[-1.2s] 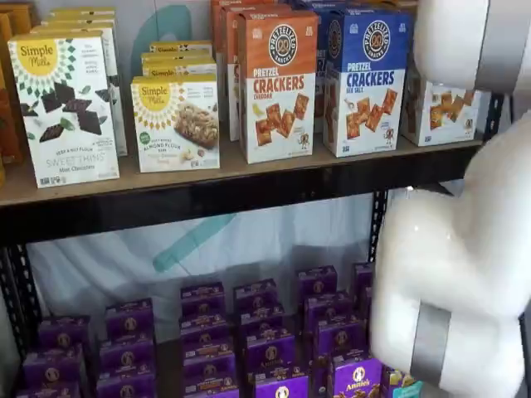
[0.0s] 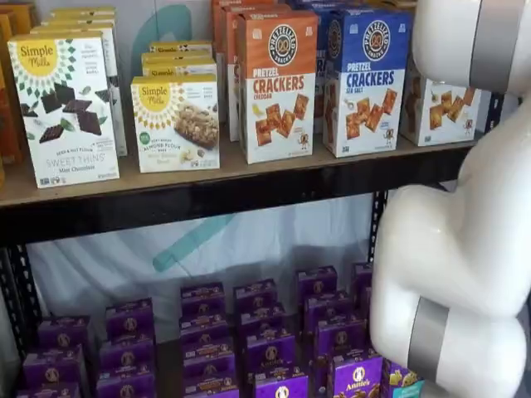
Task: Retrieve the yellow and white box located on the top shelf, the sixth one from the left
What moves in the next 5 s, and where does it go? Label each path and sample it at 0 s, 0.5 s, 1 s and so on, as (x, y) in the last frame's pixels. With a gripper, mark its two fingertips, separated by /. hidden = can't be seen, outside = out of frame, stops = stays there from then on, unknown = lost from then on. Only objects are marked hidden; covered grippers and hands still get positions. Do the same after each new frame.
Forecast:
robot gripper: (455, 49)/(496, 49) (454, 46)/(495, 46) (452, 43)/(492, 43) (450, 39)/(489, 39) (448, 36)/(486, 36) (446, 36)/(484, 36) (446, 36)/(484, 36) (447, 37)/(485, 37) (448, 37)/(486, 37) (449, 37)/(488, 37) (454, 37)/(493, 37)

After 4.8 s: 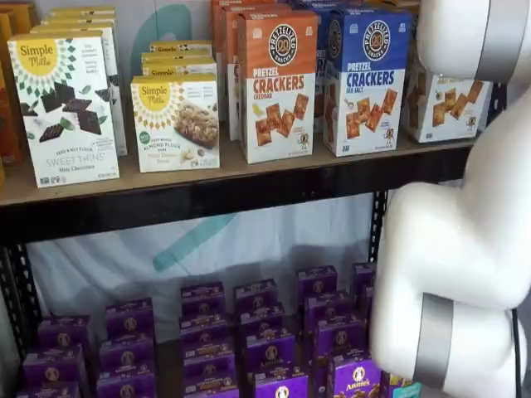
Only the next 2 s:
yellow and white pretzel crackers box: (452, 74) (461, 75) (470, 84) (463, 102) (451, 121)
robot gripper: (451, 36)/(490, 36) (458, 38)/(499, 38) (463, 45)/(507, 45) (459, 58)/(506, 58) (450, 72)/(501, 72)

